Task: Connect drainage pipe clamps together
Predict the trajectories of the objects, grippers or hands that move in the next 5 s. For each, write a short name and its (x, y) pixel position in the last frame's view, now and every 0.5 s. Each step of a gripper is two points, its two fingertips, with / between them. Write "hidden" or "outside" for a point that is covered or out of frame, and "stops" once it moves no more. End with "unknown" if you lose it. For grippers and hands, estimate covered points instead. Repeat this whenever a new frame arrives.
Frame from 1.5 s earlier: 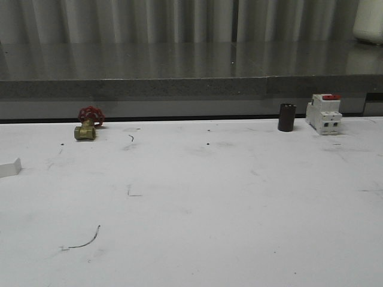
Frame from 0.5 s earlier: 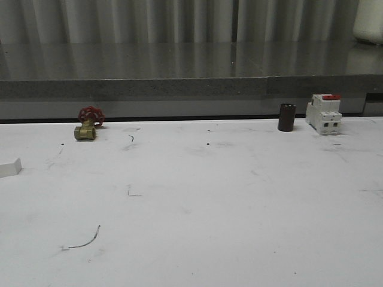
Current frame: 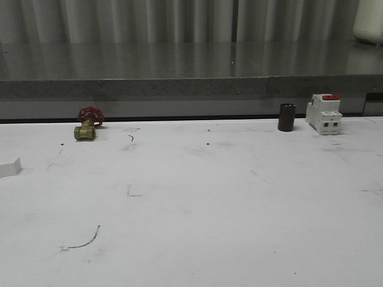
white half-ring pipe clamp: (8, 169) (8, 169) (8, 169) (8, 169) (8, 169) (8, 169) (8, 169) (8, 169) (9, 169) (19, 164) (64, 149)
robot's left gripper: outside outside outside outside outside outside outside outside outside outside (41, 152)/(52, 152)

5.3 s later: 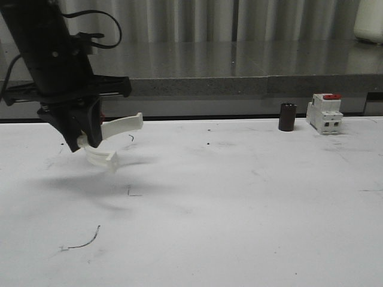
white half-ring pipe clamp: (109, 142) (114, 177) (115, 179) (117, 181) stops
robot's left gripper: (82, 151)/(94, 151) (90, 186)/(103, 186) (88, 184)/(112, 183) (66, 88)/(82, 89) outside outside stops

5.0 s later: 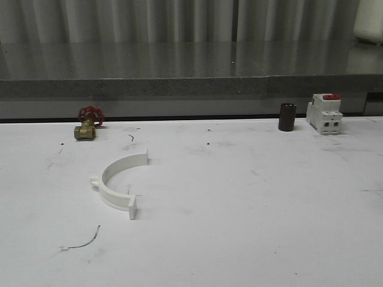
white half-ring pipe clamp: hidden hidden hidden hidden hidden hidden (313, 111) (208, 159) (175, 177) (171, 181) (169, 181)
robot's right gripper: outside outside outside outside outside outside (324, 111)/(341, 113) (217, 163)/(233, 164) (190, 178)/(204, 179) (182, 183)/(197, 185) (181, 182)/(196, 184)

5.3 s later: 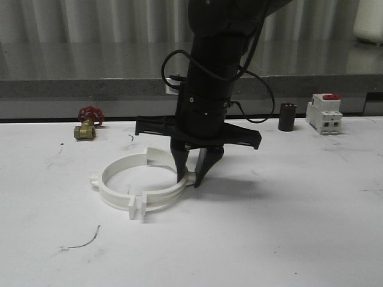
robot's right gripper: (181, 183)/(195, 185) (180, 185)/(195, 187) (170, 182)/(197, 187) (170, 177)/(205, 183) (233, 132)/(267, 136) outside outside stops

